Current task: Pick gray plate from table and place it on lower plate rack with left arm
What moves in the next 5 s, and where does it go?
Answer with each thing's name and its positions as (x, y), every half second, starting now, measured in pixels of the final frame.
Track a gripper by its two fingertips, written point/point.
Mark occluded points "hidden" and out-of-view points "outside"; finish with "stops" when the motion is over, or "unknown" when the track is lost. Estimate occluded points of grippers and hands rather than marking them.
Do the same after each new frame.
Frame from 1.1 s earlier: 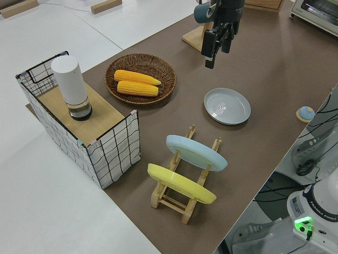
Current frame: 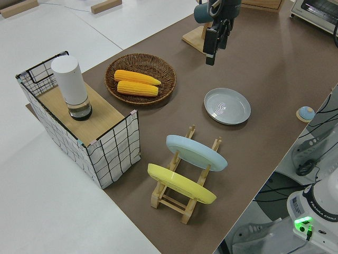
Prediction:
gray plate: (227, 106) (227, 106) (227, 106) (227, 106) (226, 106) (226, 106) (221, 104) (216, 102) (212, 104) (211, 112) (210, 120)
black robot gripper: (210, 65)/(222, 48) (207, 80)/(218, 64) (208, 100)/(218, 83) (211, 111)/(218, 97) (214, 116)/(218, 106) (217, 120)/(219, 116) (214, 117)/(215, 113) (210, 111)/(211, 108) (207, 108)/(208, 105) (208, 110)/(209, 108) (208, 113)/(210, 110)

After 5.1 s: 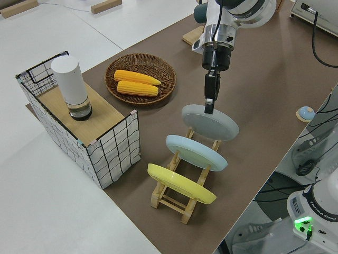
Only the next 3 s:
gray plate: (210, 122) (209, 126) (208, 129) stops
black robot gripper: (209, 113)/(210, 111) (208, 114)/(210, 114) (208, 115)/(210, 118) (209, 101)/(211, 96) (209, 85)/(213, 74) (208, 73)/(218, 60) (207, 60)/(222, 46)

